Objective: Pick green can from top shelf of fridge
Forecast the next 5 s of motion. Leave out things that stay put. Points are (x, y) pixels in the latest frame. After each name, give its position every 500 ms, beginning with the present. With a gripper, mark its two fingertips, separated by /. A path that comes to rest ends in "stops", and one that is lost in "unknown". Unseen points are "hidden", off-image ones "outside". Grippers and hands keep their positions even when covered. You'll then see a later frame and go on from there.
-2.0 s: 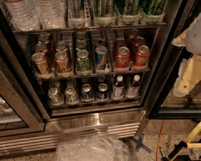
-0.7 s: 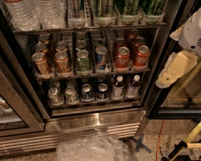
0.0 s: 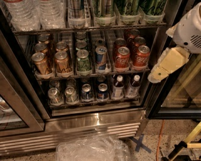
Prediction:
robot gripper with yellow fingers: (150, 80)/(167, 33) (142, 75)/(162, 32) (134, 66)/(158, 28) (128, 58)/(155, 23) (125, 52)/(153, 20) (123, 46)/(151, 17) (121, 39)/(149, 13) (119, 37)/(148, 12) (115, 32)/(145, 10) (112, 27)/(142, 8) (110, 25)/(141, 8)

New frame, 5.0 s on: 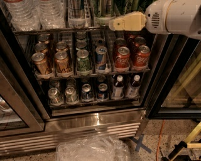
robot gripper with yellow fingers: (110, 25)/(141, 8) (110, 21)/(140, 6) (110, 17)/(139, 3) (114, 16)/(138, 4) (118, 15)/(139, 4) (118, 14)/(139, 3) (116, 12)/(135, 3) (119, 10)/(134, 3) (120, 9)/(133, 3) (120, 9)/(132, 3) (120, 9)/(131, 3)

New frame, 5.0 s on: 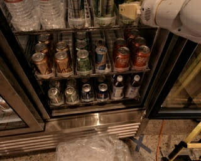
green LaCroix can: (128, 7) (127, 6) (127, 5) (127, 3) (128, 2) (128, 1) (129, 1) (130, 1) (132, 1) (130, 4) (129, 8)
robot gripper with yellow fingers: (120, 9)/(131, 3) (119, 7)/(130, 2) (119, 6)/(130, 1) (120, 2)/(131, 0) (121, 0)/(132, 0) (122, 0)/(133, 0) (123, 0)/(134, 0) (124, 0)/(136, 0) (124, 1)/(137, 0) (120, 5)/(134, 0) (118, 10)/(131, 3)

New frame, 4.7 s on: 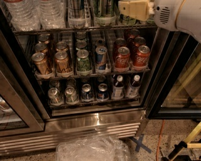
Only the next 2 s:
green LaCroix can: (130, 5) (128, 9) (125, 13) (121, 17) (117, 20)
robot gripper with yellow fingers: (119, 7)/(133, 0) (117, 12)/(131, 4) (114, 17)/(128, 8) (110, 22)/(124, 11) (105, 27)/(121, 14)

